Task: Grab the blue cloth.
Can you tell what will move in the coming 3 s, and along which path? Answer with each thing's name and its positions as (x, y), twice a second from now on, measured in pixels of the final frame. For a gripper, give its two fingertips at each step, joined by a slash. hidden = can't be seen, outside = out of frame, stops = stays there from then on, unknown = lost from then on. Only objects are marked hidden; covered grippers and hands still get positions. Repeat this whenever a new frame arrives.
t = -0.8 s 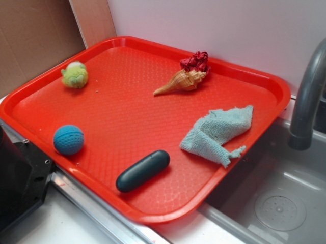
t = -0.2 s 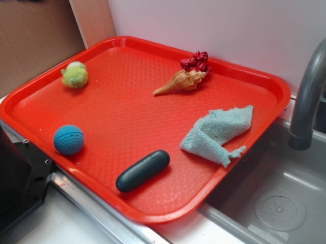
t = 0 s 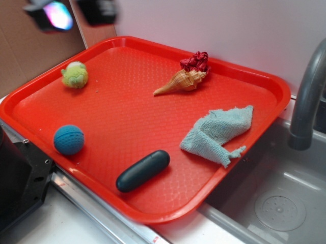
light blue cloth: (216, 133) (216, 133) (216, 133) (216, 133) (214, 134) (200, 119) (166, 73)
robot's right gripper: (78, 42)/(116, 37) (167, 105)/(210, 105) (173, 112)/(217, 114) (181, 121)/(225, 124) (201, 138)/(239, 144) (181, 128)/(196, 133) (130, 36)/(142, 39)

